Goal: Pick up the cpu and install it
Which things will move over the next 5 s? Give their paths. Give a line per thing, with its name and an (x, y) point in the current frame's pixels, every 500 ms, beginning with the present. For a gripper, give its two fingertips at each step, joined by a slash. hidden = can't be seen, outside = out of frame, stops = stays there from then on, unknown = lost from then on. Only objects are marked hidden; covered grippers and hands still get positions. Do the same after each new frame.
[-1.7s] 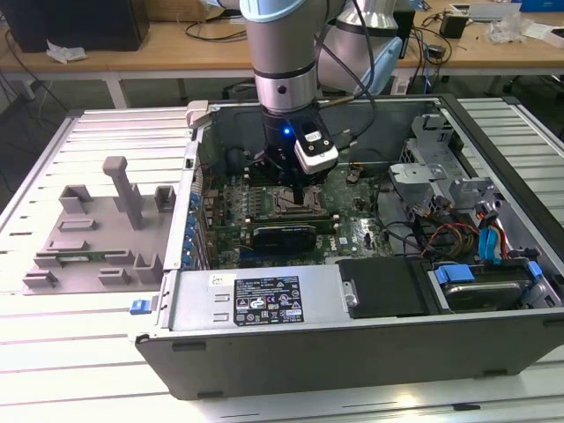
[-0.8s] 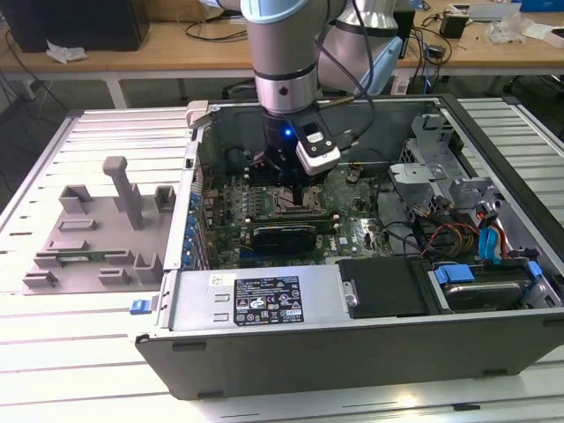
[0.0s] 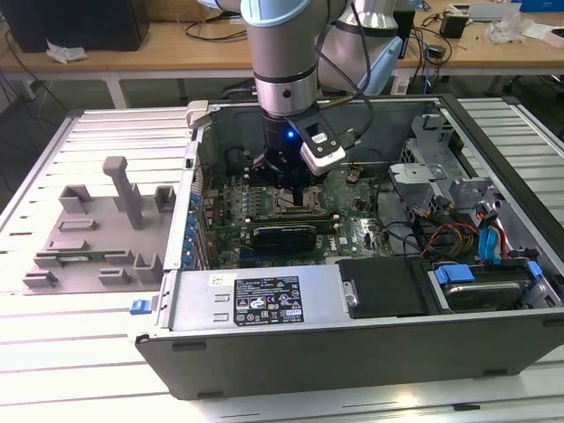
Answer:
gripper: (299, 205)/(298, 205) (299, 207)/(299, 207) (295, 208)/(295, 208) (294, 209)/(294, 209) (293, 210)/(293, 210) (293, 210)/(292, 210) (292, 211)/(292, 211) (292, 211)/(291, 211) stops

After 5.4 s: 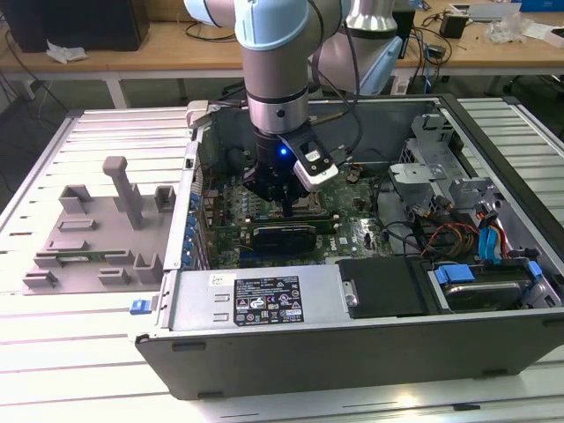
gripper: (288, 215)/(288, 216) (282, 216)/(282, 216) (278, 216)/(278, 216) stops

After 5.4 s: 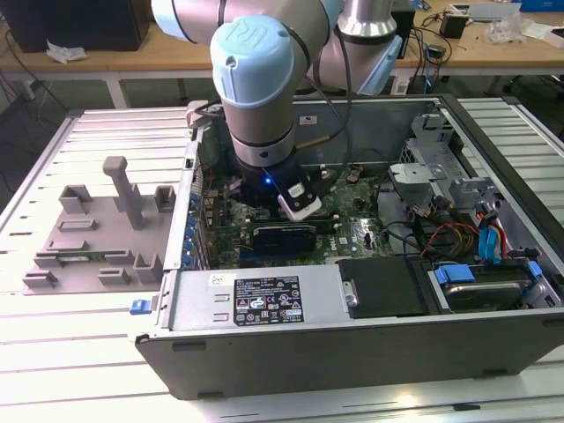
gripper: (275, 213)/(275, 213) (273, 213)/(273, 213) (273, 213)/(273, 213) (273, 213)/(273, 213) (273, 209)/(273, 209) (274, 210)/(274, 210) (284, 211)/(284, 211) (293, 210)/(292, 210) (296, 201)/(296, 201) (299, 197)/(298, 197) (299, 197)/(299, 197)

